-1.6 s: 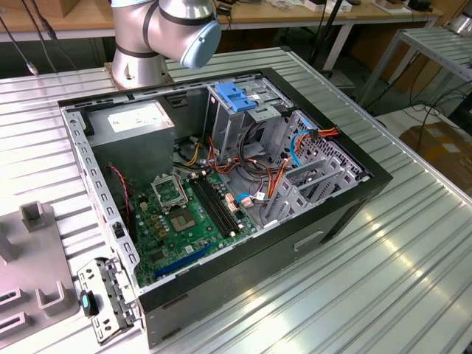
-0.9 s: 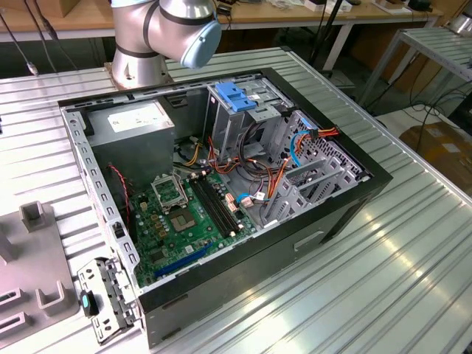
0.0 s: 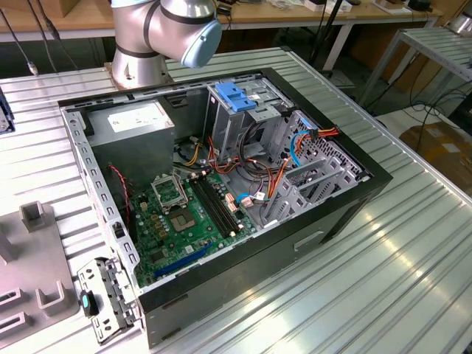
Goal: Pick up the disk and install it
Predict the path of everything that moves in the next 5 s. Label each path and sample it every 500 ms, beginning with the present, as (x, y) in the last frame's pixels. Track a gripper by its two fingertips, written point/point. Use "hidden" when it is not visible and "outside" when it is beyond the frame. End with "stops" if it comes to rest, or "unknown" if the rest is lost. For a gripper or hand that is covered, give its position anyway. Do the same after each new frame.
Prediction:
hard disk in blue caddy: (4, 109) (5, 101) (6, 93) (7, 87) (8, 81) (9, 75) (11, 73) (13, 71) (14, 71) (15, 73) (16, 75)

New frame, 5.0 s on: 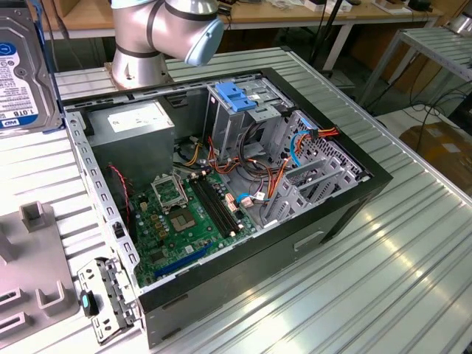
hard disk in blue caddy: (16, 75) (22, 76) (28, 76) (32, 75) (38, 75) (43, 74) (47, 73) (53, 74) (62, 75) (79, 76) (96, 76)
gripper: outside outside outside outside outside outside (3, 46)/(7, 61) (12, 47)/(16, 62) (22, 50)/(27, 66) (43, 51)/(49, 66) (67, 50)/(74, 65)

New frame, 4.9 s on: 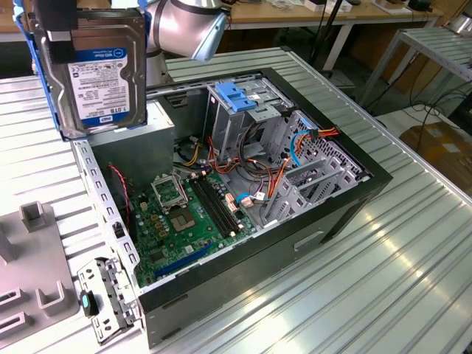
hard disk in blue caddy: (94, 76) (103, 76) (114, 78) (126, 80) (142, 80) (159, 79) (175, 78) (179, 78) stops
gripper: (62, 50)/(68, 65) (76, 52)/(83, 67) (86, 54)/(93, 68) (99, 56)/(107, 71) (114, 58)/(123, 72) (136, 57)/(145, 71) (153, 56)/(163, 70) (157, 56)/(166, 69) (157, 56)/(167, 69) stops

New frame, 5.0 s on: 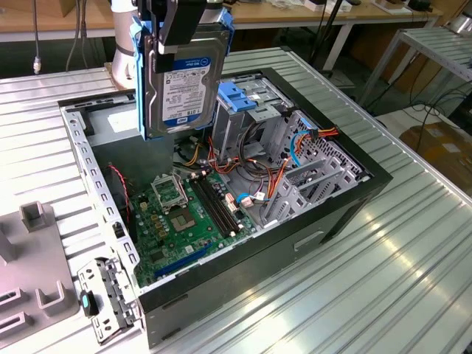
hard disk in blue caddy: (181, 81) (184, 83) (185, 85) (186, 87) (188, 89) (190, 91) (191, 93) (193, 94) (197, 95) (204, 94) (209, 94)
gripper: (159, 59)/(169, 72) (161, 61)/(171, 75) (163, 63)/(173, 77) (164, 65)/(174, 79) (166, 67)/(176, 81) (167, 69)/(177, 83) (169, 71)/(179, 85) (170, 72)/(180, 86) (174, 73)/(184, 87) (181, 72)/(192, 86) (188, 73)/(199, 87)

